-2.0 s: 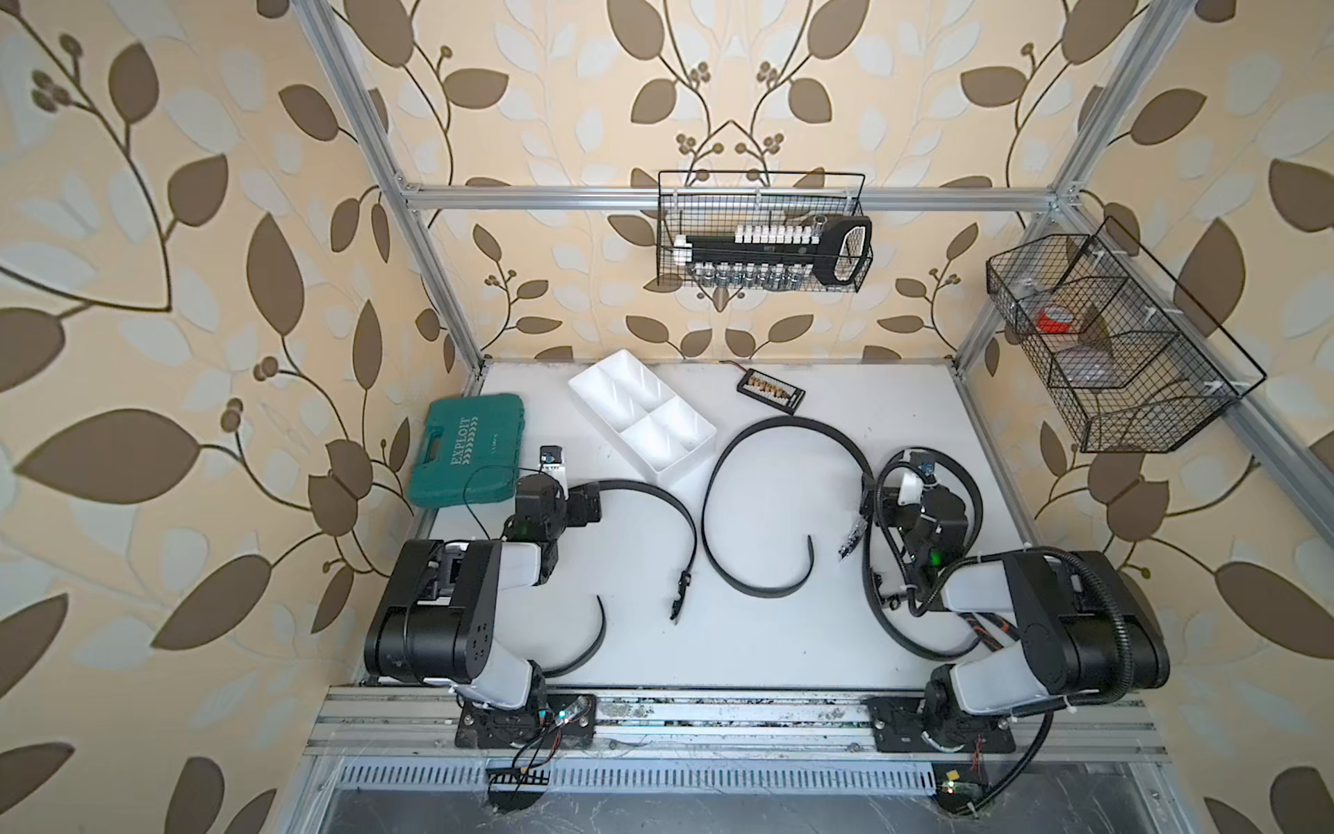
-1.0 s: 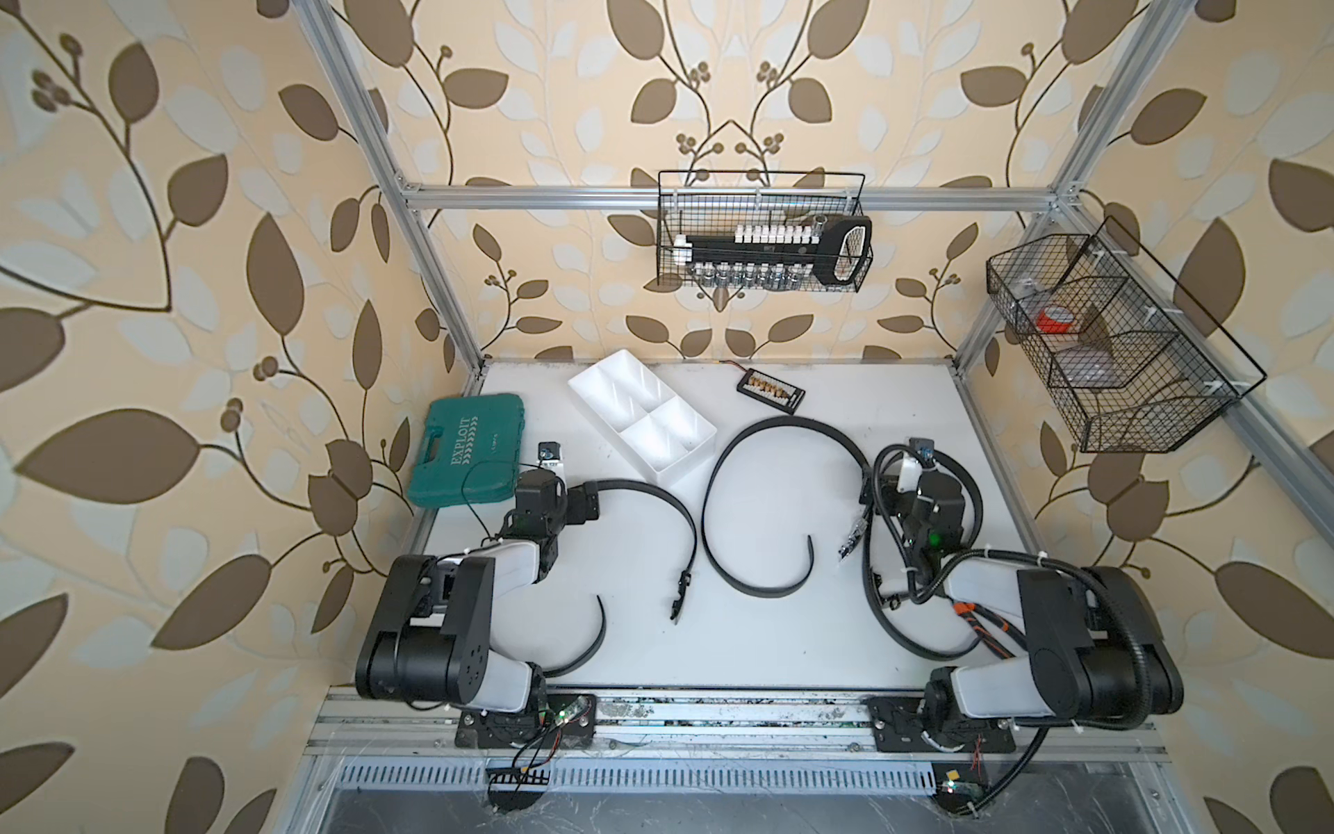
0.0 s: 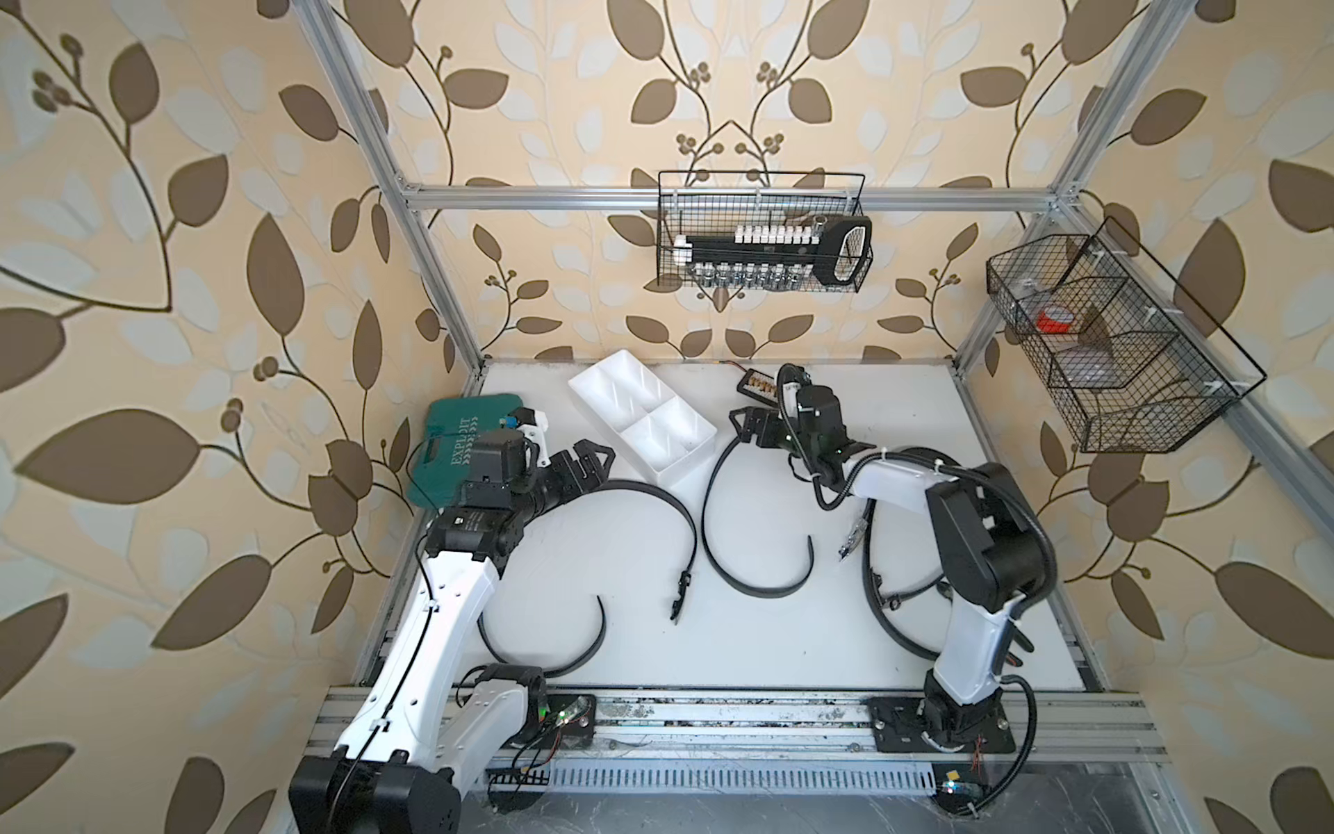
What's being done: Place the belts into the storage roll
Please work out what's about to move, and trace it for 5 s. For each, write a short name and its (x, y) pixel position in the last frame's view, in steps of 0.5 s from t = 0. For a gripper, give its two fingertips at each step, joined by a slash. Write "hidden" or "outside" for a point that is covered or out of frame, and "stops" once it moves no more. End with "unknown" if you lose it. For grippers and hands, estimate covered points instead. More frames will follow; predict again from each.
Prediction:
small black board with orange connectors: (771, 390) (771, 390) (771, 390) (780, 392) (846, 408) (870, 416) (880, 419) (888, 421) stops
robot's left gripper: (570, 475)/(611, 453) (573, 493)/(615, 473) stops
robot's right gripper: (732, 413)/(769, 416) (706, 381)/(733, 385) (708, 381)/(722, 385) (729, 378)/(739, 383) (805, 371)/(815, 380) (845, 376)/(862, 390) (730, 407)/(768, 421) (680, 452)/(713, 460) (669, 451)/(696, 455) (695, 441)/(715, 444) (718, 414)/(737, 417)

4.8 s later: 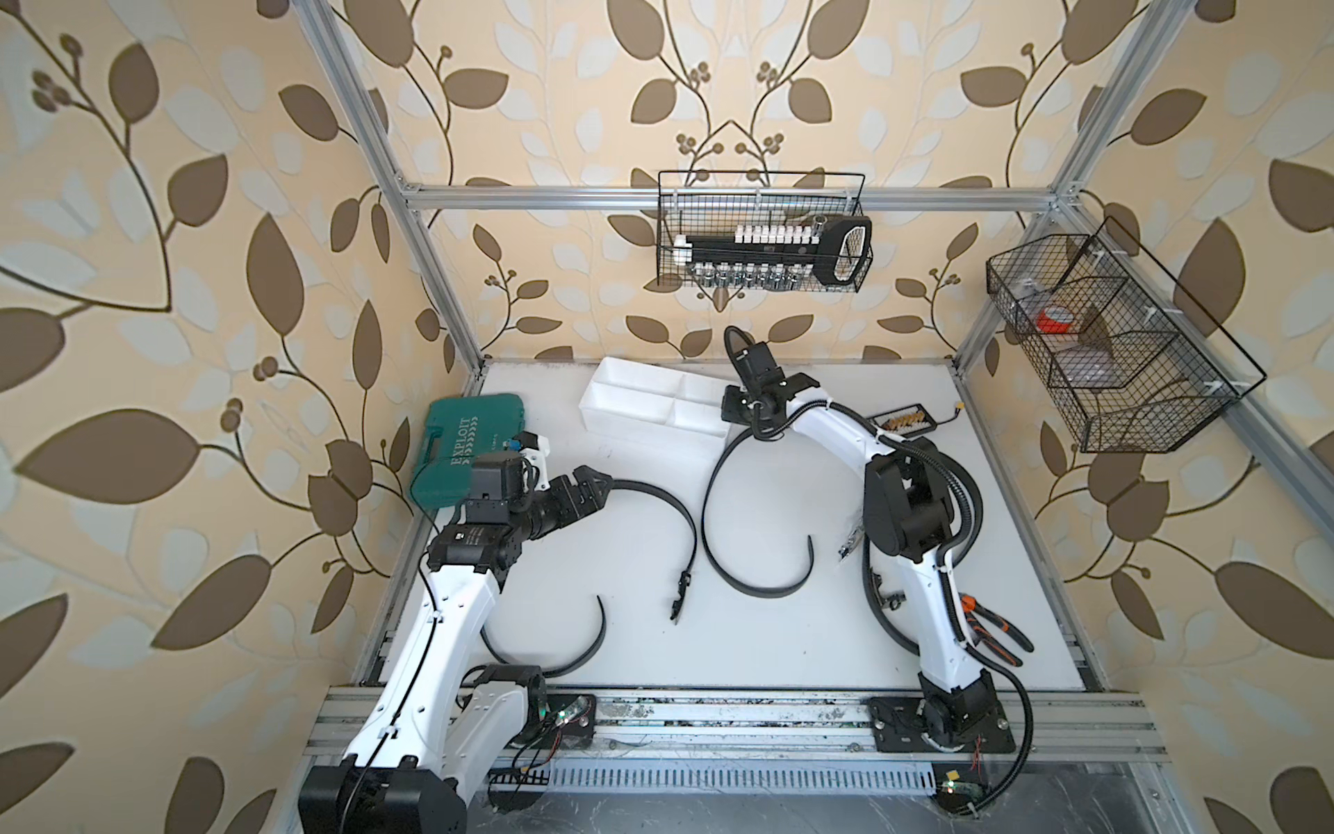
white compartment storage tray: (659, 407) (652, 409) (673, 415) (715, 404) stops
black belt with dark buckle: (588, 571) (588, 571) (588, 571) (588, 571) (588, 571) (588, 571) (598, 572) (612, 570) (636, 555) stops
black belt with silver buckle: (786, 502) (786, 502) (788, 505) (790, 511) (798, 528) (800, 525) (805, 527) (811, 528) stops
robot's left gripper: (568, 501)/(610, 480) (568, 500)/(609, 479) (568, 500)/(609, 479) (569, 501)/(610, 480) (572, 503)/(612, 481) (573, 519)/(613, 493) (565, 536)/(605, 504) (573, 555)/(611, 520) (601, 597)/(650, 590) (624, 616)/(630, 616) (654, 564)/(655, 564)
robot's right gripper: (723, 408)/(742, 412) (716, 429)/(727, 430) (748, 416)/(751, 416) (788, 417)/(791, 418) (776, 427)/(812, 431) (674, 500)/(718, 483) (673, 529)/(692, 520) (739, 517)/(741, 516) (714, 517)/(745, 508) (711, 515)/(743, 507) (729, 521)/(741, 518)

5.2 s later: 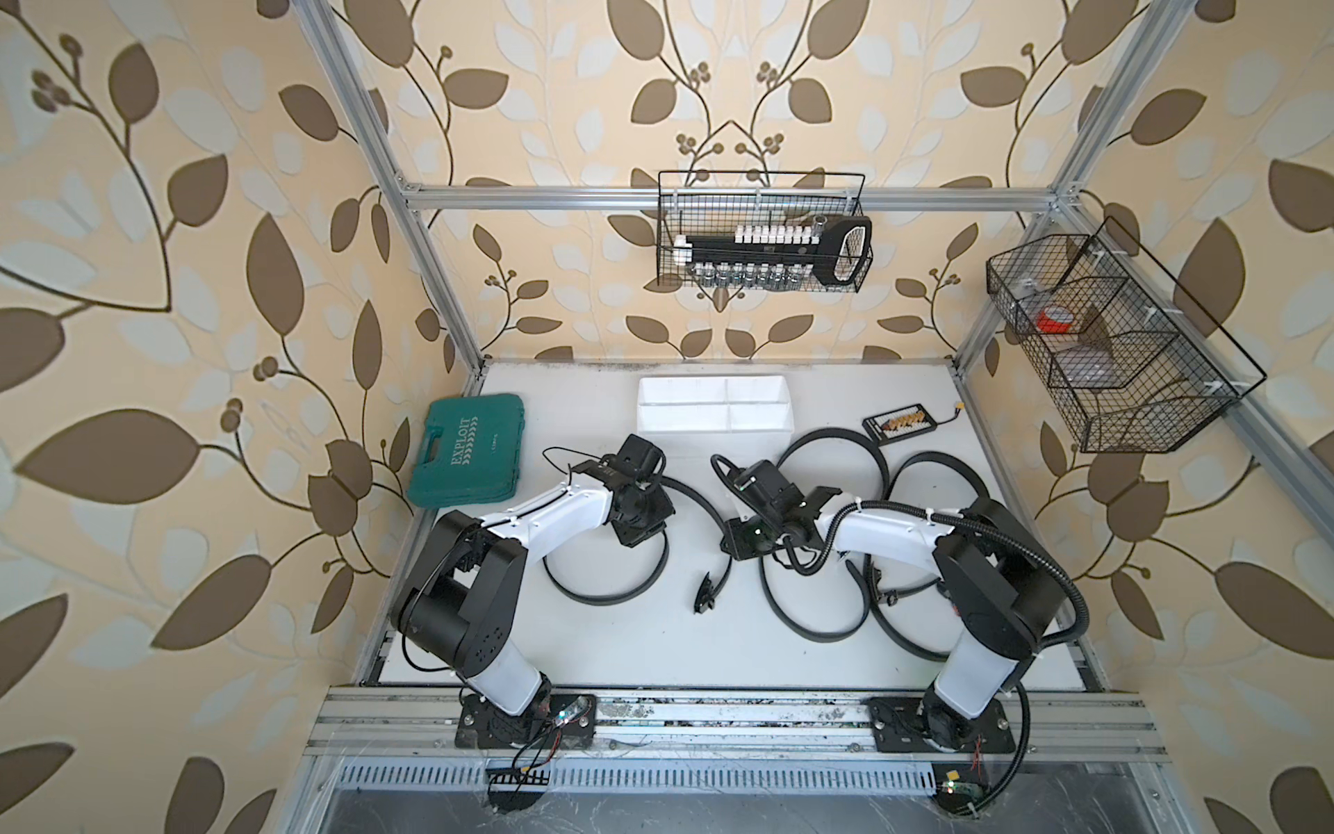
black belt with dark buckle: (634, 542) (634, 542) (635, 542) (636, 542) (640, 541) (653, 543) stops
robot's left gripper: (661, 526)/(662, 525) (628, 515)/(675, 496) (637, 531)/(670, 575) (635, 576)/(647, 593) (660, 550)/(662, 552) (700, 539)/(705, 537) (656, 499)/(707, 495) (679, 488)/(689, 530) (690, 501)/(687, 534) (693, 511)/(691, 536) (684, 527)/(684, 529)
robot's right gripper: (723, 546)/(733, 544) (711, 532)/(753, 524) (718, 522)/(760, 516) (720, 518)/(761, 511) (741, 512)/(783, 508) (753, 505)/(794, 502) (771, 499)/(812, 499) (792, 507)/(831, 511) stops

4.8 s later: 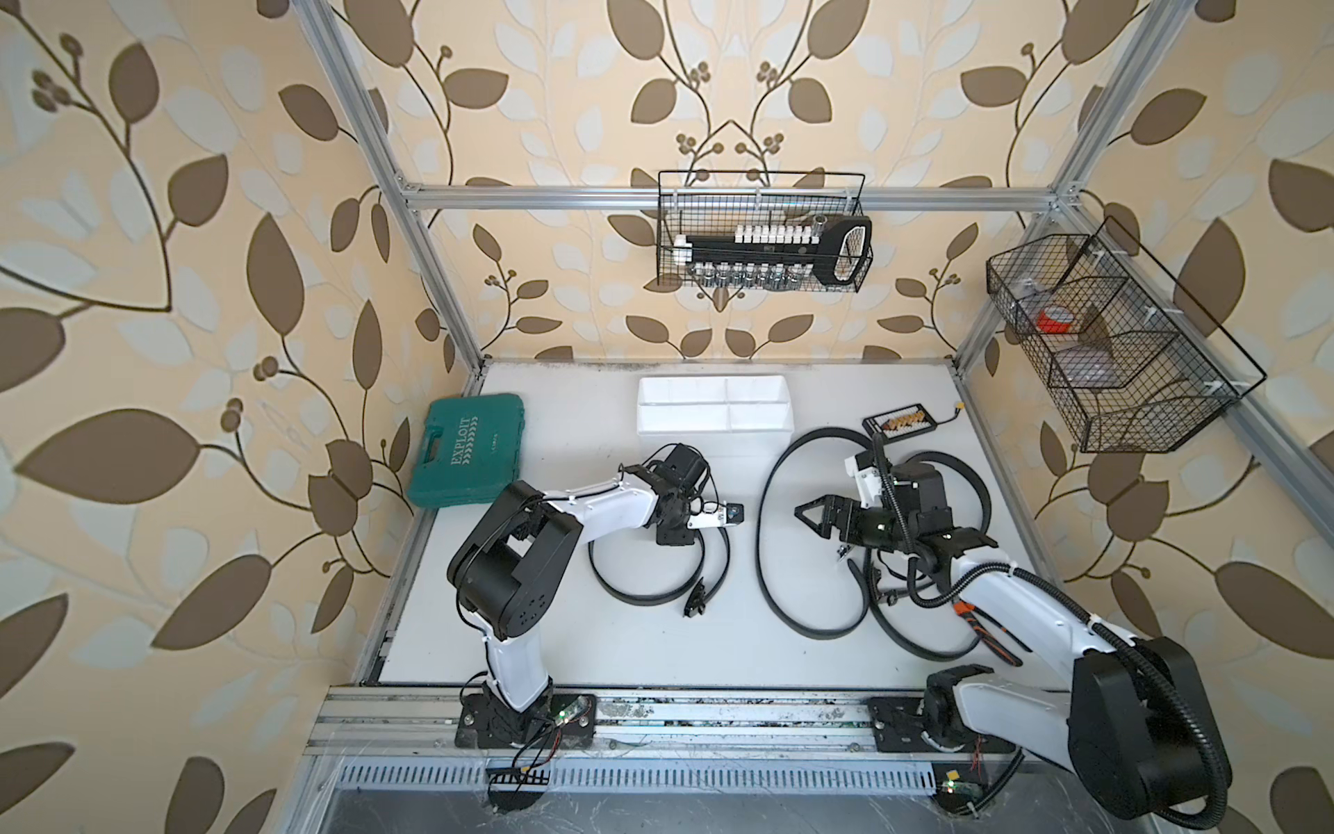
black belt with dark buckle: (659, 548) (666, 550) (669, 548) (673, 548) (679, 548) (682, 548) (682, 548) (682, 548) (683, 548) (689, 541) (693, 535)
robot's left gripper: (691, 519)/(690, 533) (664, 525)/(665, 527) (638, 516)/(639, 518) (642, 527)/(644, 528) (667, 530)/(669, 529) (670, 526)/(672, 525) (667, 529)/(669, 529) (664, 531)/(666, 531) (647, 521)/(681, 517) (608, 571)/(659, 560) (659, 586)/(708, 593)
robot's right gripper: (797, 512)/(829, 519) (797, 513)/(830, 522) (745, 542)/(781, 537) (709, 558)/(748, 543) (682, 559)/(705, 541) (685, 559)/(694, 551) (683, 560)/(694, 550) (684, 558)/(690, 552) (684, 558)/(685, 556) (687, 545)/(688, 544) (685, 532)/(686, 531)

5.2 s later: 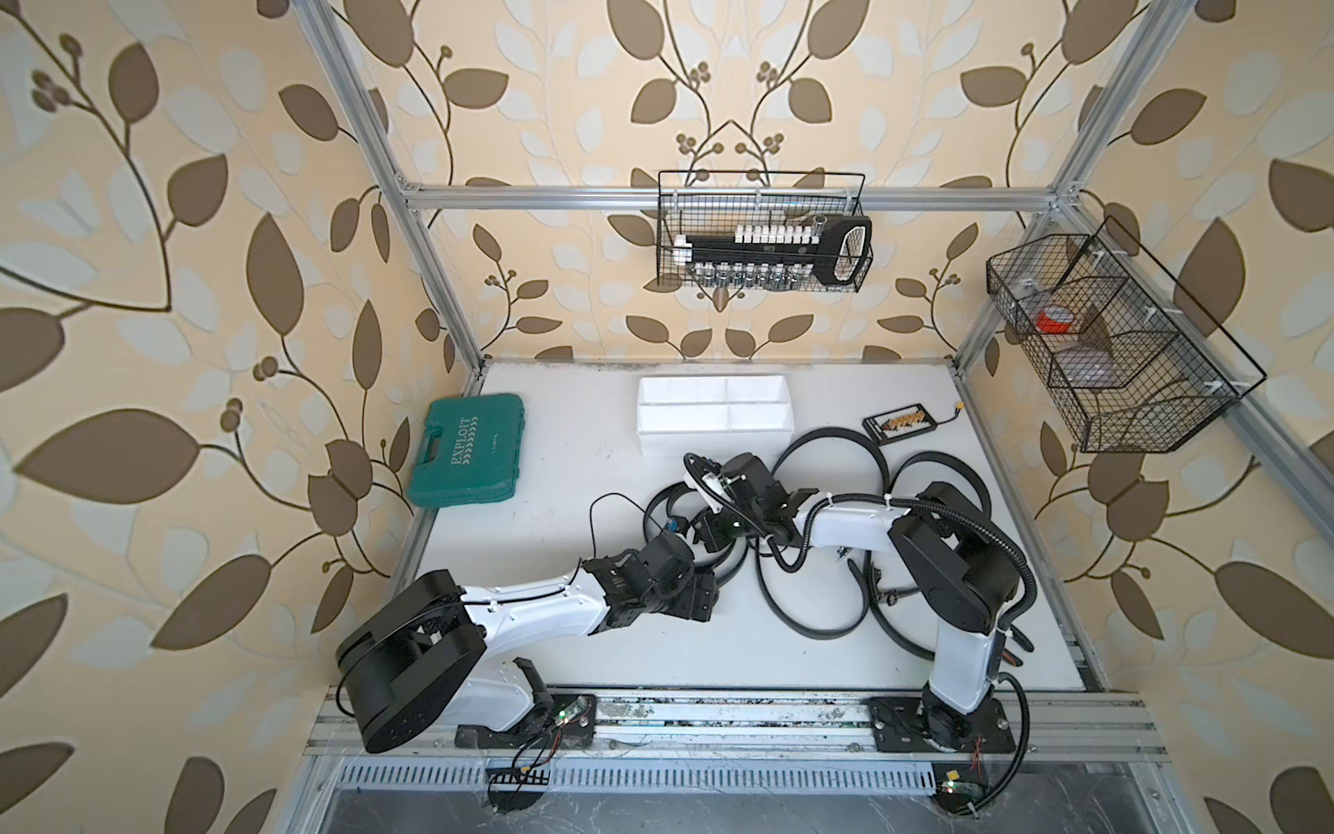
black belt with dark buckle: (694, 534) (698, 521) (694, 525) (696, 525) (682, 561) (696, 575) (698, 571) (695, 571) (694, 571) (691, 571) (678, 575)
robot's left gripper: (669, 585)/(716, 595) (699, 561)/(728, 567) (702, 577)/(717, 581) (625, 606)/(642, 605) (587, 520)/(601, 514) (666, 498)/(689, 495) (680, 506)/(726, 502) (588, 508)/(631, 483) (621, 591)/(650, 574) (636, 590)/(654, 583) (632, 560)/(634, 559)
robot's right gripper: (687, 530)/(688, 529) (697, 526)/(698, 525) (704, 523)/(705, 523) (723, 513)/(724, 512) (706, 587)/(707, 586) (680, 617)/(681, 616) (668, 612)/(669, 610) (668, 611)/(669, 610) (668, 611)/(669, 609) (671, 605)/(672, 603) (667, 623)/(668, 621)

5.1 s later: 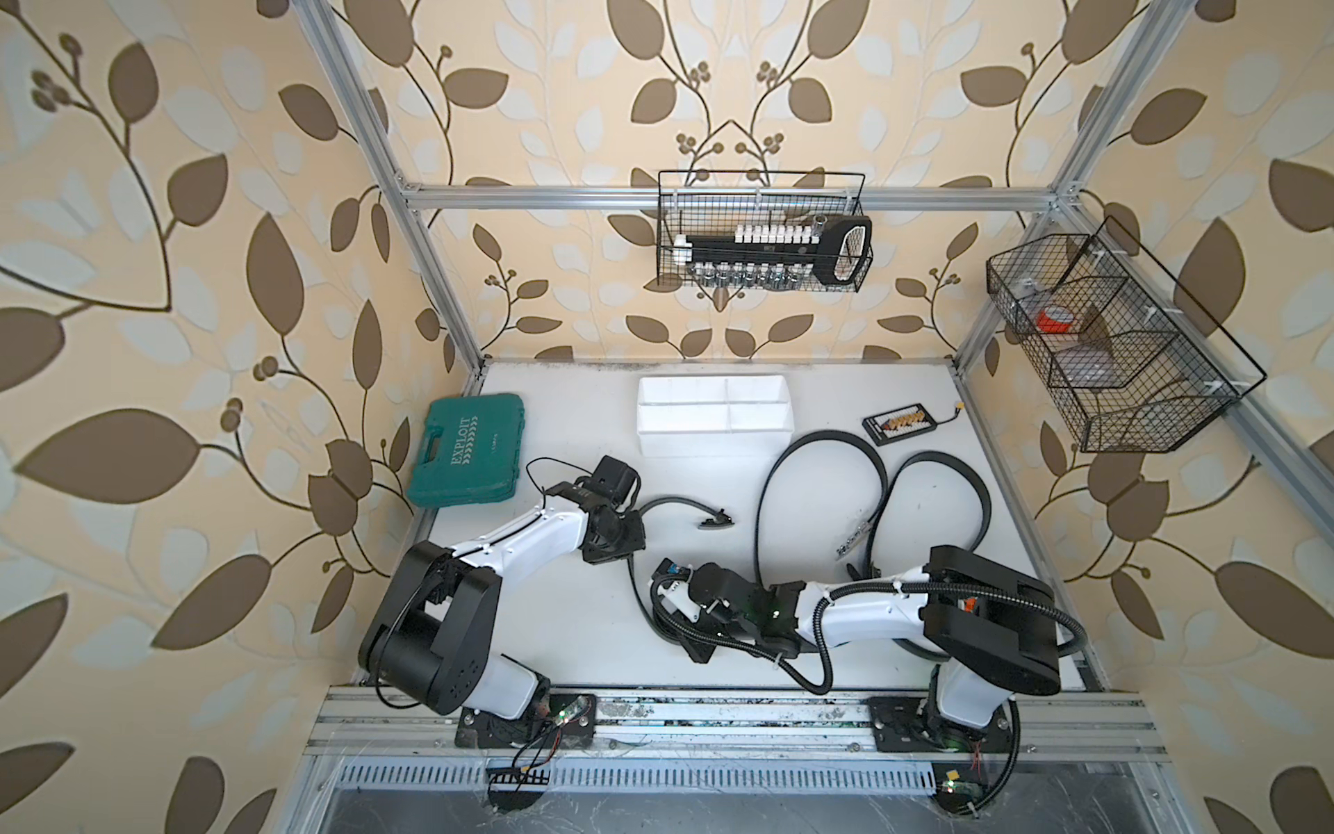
black belt with dark buckle: (675, 575) (674, 584) (672, 589) (661, 596) (657, 600) (657, 600) (661, 600) (667, 599) (674, 596) (685, 592) (686, 588)
robot's left gripper: (628, 549)/(630, 548) (645, 542)/(648, 542) (645, 541)/(660, 538) (580, 554)/(625, 527) (589, 614)/(627, 577) (599, 622)/(630, 589) (607, 621)/(633, 595) (623, 632)/(650, 611) (633, 618)/(654, 609) (643, 613)/(653, 611) (654, 600)/(661, 599)
robot's right gripper: (667, 627)/(668, 625) (643, 646)/(644, 644) (628, 647)/(629, 645) (626, 644)/(627, 642) (631, 645)/(632, 643) (632, 647)/(633, 645) (634, 644)/(635, 642) (638, 632)/(639, 630) (645, 632)/(646, 630) (650, 630)/(651, 628) (666, 618)/(686, 579)

